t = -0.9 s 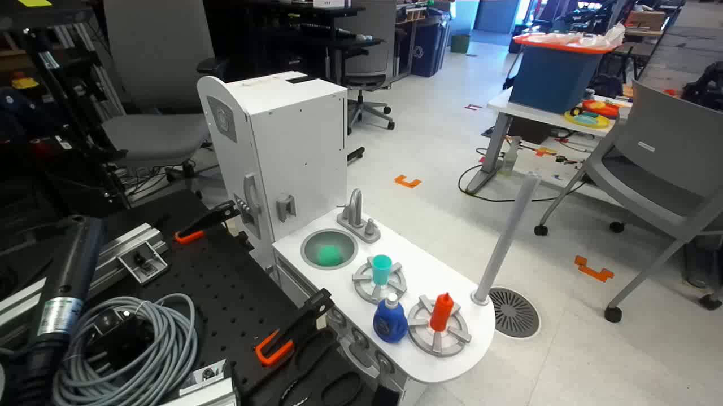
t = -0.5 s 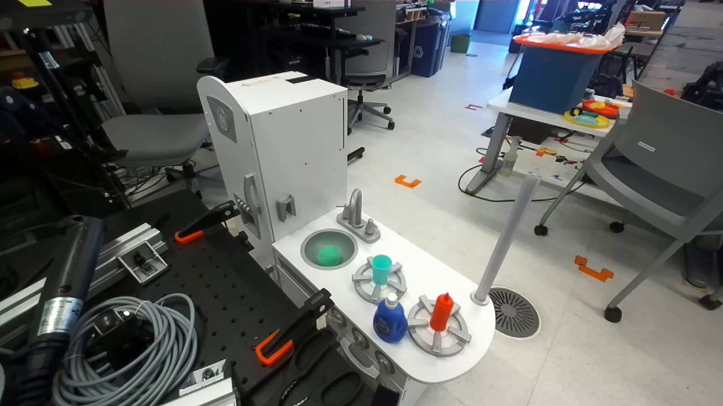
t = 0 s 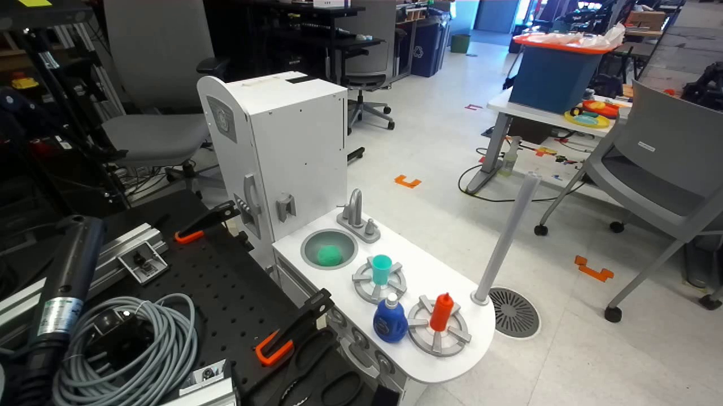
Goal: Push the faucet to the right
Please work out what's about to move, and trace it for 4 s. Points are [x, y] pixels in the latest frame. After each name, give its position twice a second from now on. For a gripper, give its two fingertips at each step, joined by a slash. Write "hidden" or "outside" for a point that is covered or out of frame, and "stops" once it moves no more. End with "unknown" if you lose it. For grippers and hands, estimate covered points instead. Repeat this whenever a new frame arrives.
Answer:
gripper: outside outside [259, 94]/[245, 79] [349, 159]/[327, 147] [375, 207]/[351, 194] [362, 215]/[337, 205] [369, 215]/[343, 208] [388, 219]/[362, 212] [398, 223]/[372, 216]

